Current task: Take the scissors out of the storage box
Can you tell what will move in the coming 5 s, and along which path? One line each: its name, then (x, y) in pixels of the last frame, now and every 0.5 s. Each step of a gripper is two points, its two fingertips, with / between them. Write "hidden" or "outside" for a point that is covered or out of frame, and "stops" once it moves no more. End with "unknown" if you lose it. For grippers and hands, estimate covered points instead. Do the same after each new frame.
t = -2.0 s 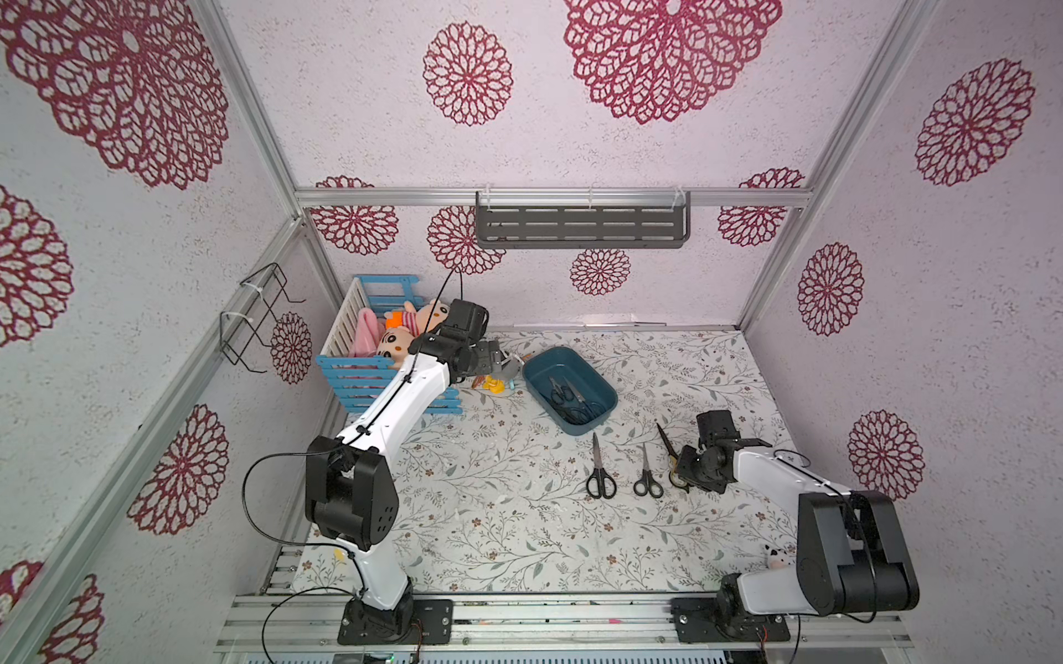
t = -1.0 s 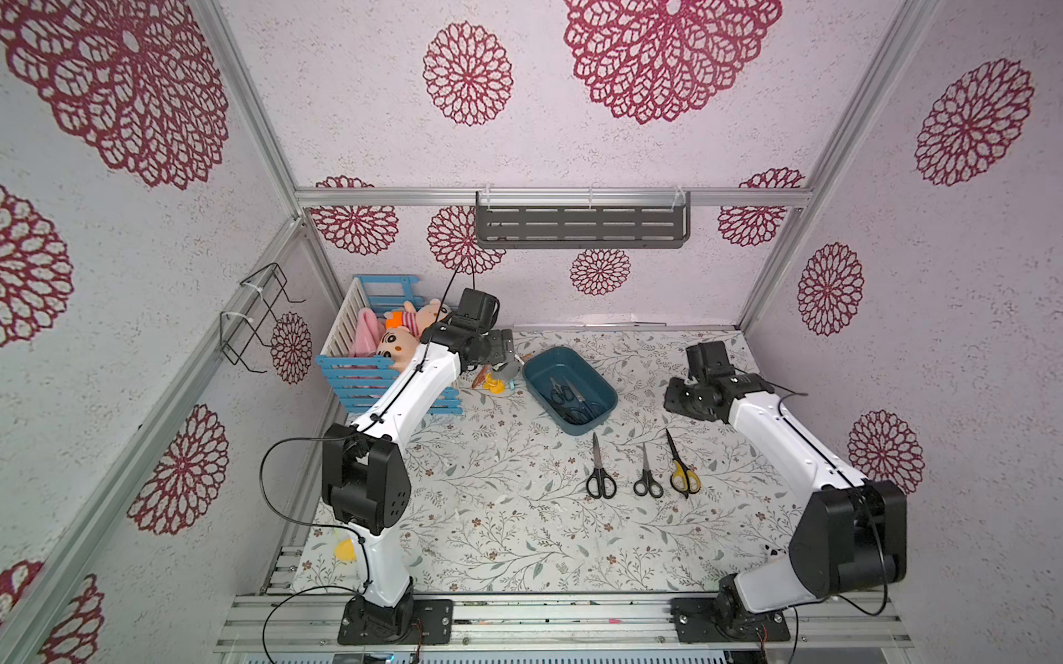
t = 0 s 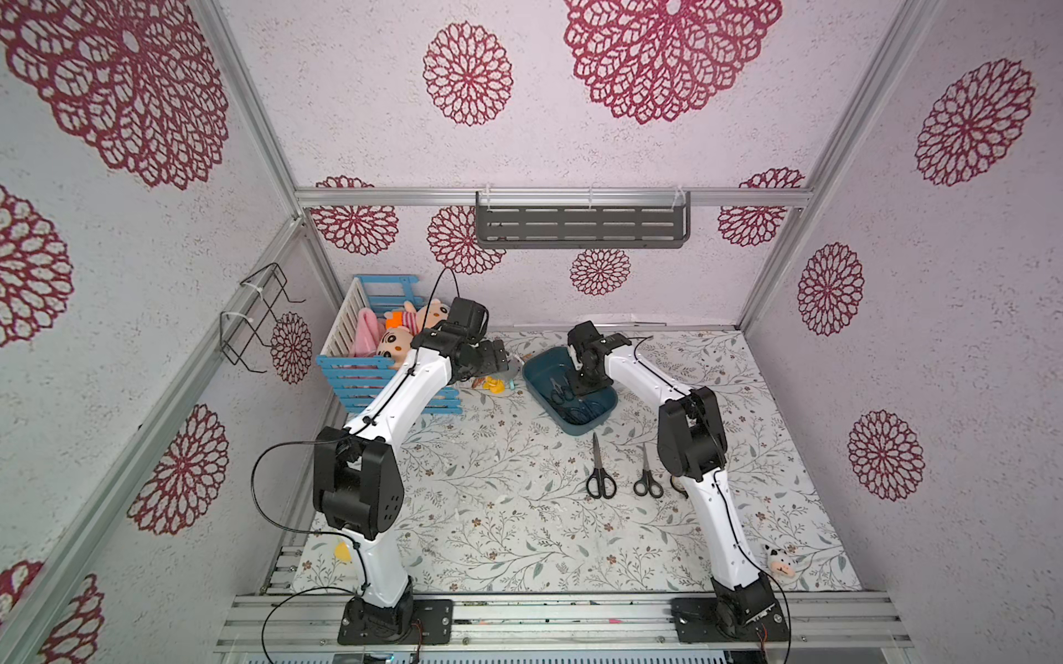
blue-handled scissors: (566, 397) (566, 397) (566, 397) (568, 390) (567, 379) (564, 366) (561, 364) (557, 361) (552, 378) (558, 432) (560, 464)
robot's left gripper: (461, 372)/(502, 362) (456, 369)/(497, 359) (453, 367)/(494, 356) (457, 367)/(498, 357) (500, 370)/(537, 363) (544, 368)/(569, 363) (551, 372)/(569, 367) (554, 373)/(561, 371) (550, 394)/(552, 393) (557, 457)/(559, 457) (561, 475)/(563, 475)
robot's right gripper: (577, 390)/(588, 387) (577, 398)/(589, 393) (578, 395)/(581, 394) (573, 377)/(577, 376) (569, 362)/(573, 362) (568, 348)/(572, 348) (560, 350)/(564, 350) (551, 344)/(555, 344) (546, 348)/(561, 348) (591, 336)/(614, 336) (587, 356)/(610, 355)

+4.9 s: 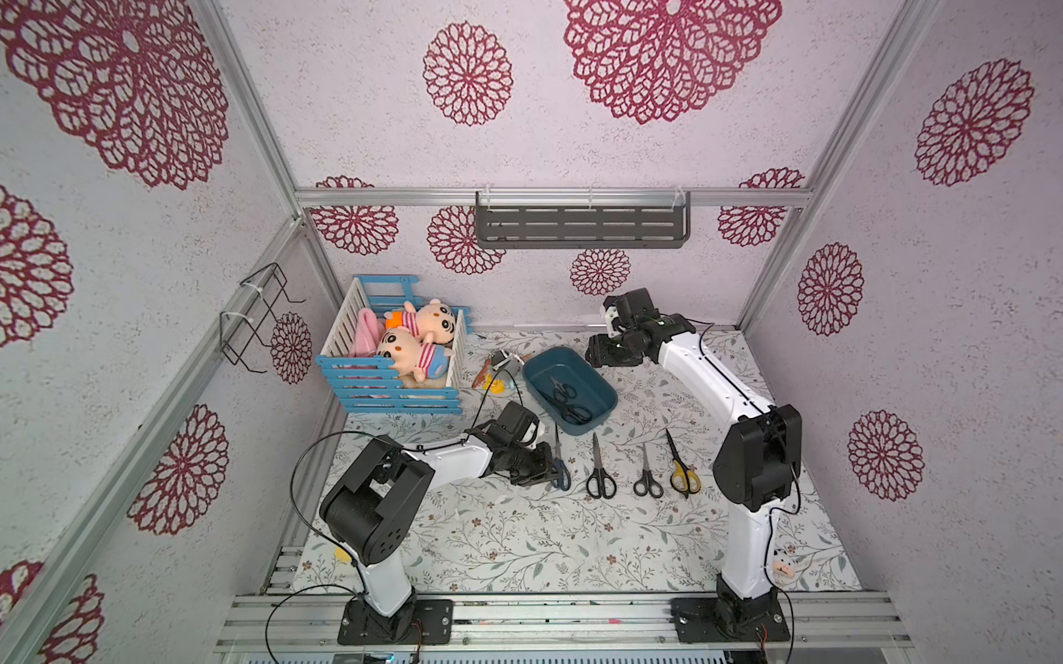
small black-handled scissors: (565, 392) (565, 392) (565, 392) (565, 392) (565, 392) (564, 391) (563, 385) (556, 372) (538, 365) (531, 362) (524, 366)
robot's left gripper: (559, 477)/(561, 477) (556, 483)/(560, 482) (533, 476)/(550, 472) (503, 424)/(521, 419) (498, 420)/(516, 415) (496, 418)/(514, 413) (497, 405)/(516, 401) (515, 375)/(535, 369) (520, 374)/(539, 368) (517, 378)/(535, 372) (520, 376)/(527, 373)
robot's right gripper: (588, 356)/(610, 356) (584, 353)/(606, 352) (566, 384)/(584, 380) (567, 386)/(577, 383) (570, 388)/(578, 385) (571, 390)/(577, 389) (571, 390)/(572, 389) (570, 374)/(571, 374) (546, 371)/(547, 371) (538, 366)/(539, 366) (530, 369)/(531, 369)

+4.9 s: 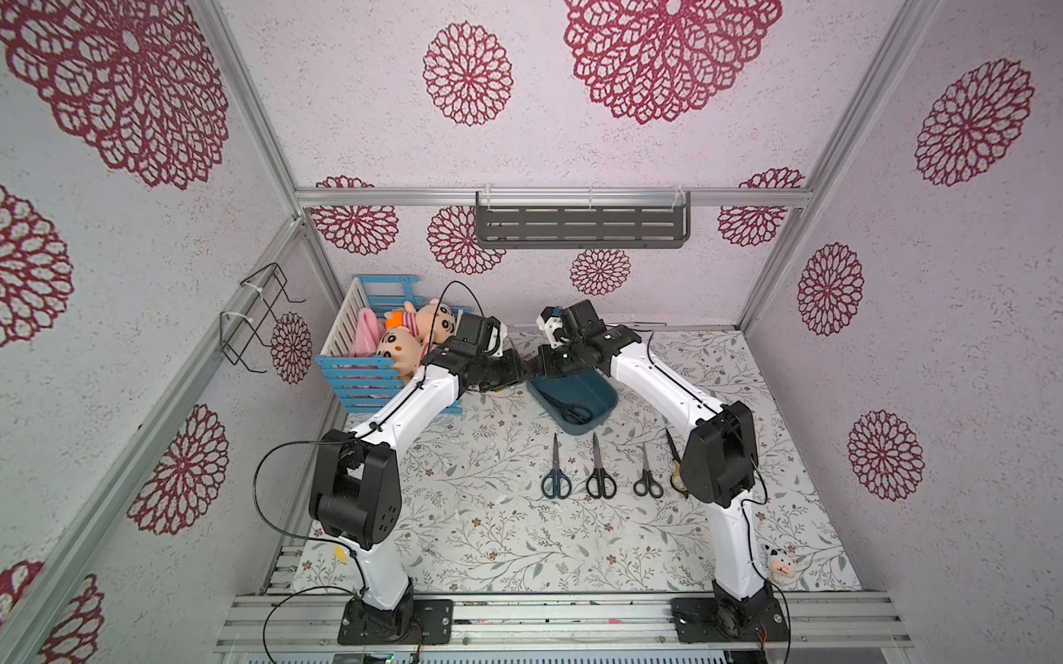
small black-handled scissors: (527, 364) (516, 375) (522, 444) (522, 469) stops
robot's left gripper: (520, 376)/(530, 372) (517, 385)/(519, 384) (521, 463)/(522, 463) (523, 485)/(524, 485) (503, 467)/(522, 461) (496, 425)/(516, 420) (488, 423)/(507, 416) (490, 417)/(509, 411) (491, 418)/(510, 412) (491, 411)/(511, 405) (493, 409)/(512, 402)
robot's right gripper: (532, 369)/(532, 369) (524, 374)/(538, 373) (571, 368)/(587, 368) (571, 381)/(587, 381) (573, 392)/(588, 390) (571, 406)/(582, 400) (571, 404)/(577, 401) (565, 391)/(571, 390) (571, 396)/(582, 392) (573, 407)/(584, 401) (568, 401)/(574, 399)

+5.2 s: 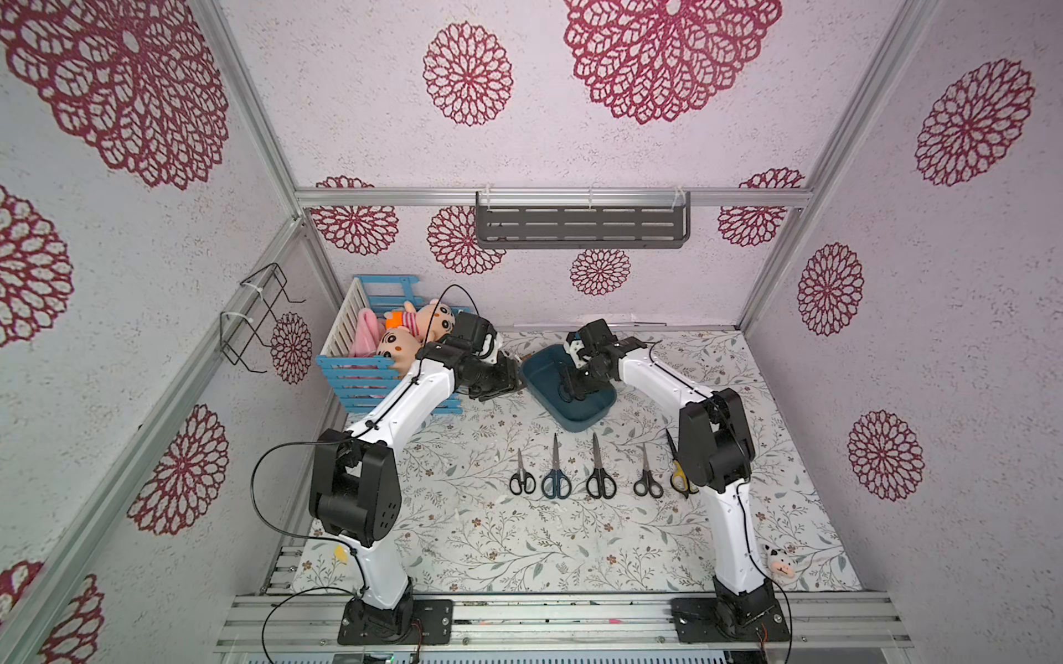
large all-black scissors: (566, 382) (553, 369) (546, 374) (536, 385) (513, 424) (487, 471) stops
robot's left gripper: (508, 391)/(527, 385) (537, 385)/(555, 379) (538, 396)/(551, 392) (541, 394)/(542, 393) (491, 461)/(493, 460) (479, 484)/(480, 483) (456, 474)/(475, 471) (404, 405)/(448, 397) (364, 423)/(404, 408) (374, 428)/(414, 419) unknown
robot's right gripper: (566, 389)/(572, 388) (554, 386)/(560, 386) (549, 391)/(554, 391) (543, 390)/(554, 391) (560, 378)/(575, 378) (552, 390)/(567, 390) (555, 393)/(572, 392) (673, 376)/(713, 387) (695, 422)/(737, 435) (681, 410)/(724, 416) unknown

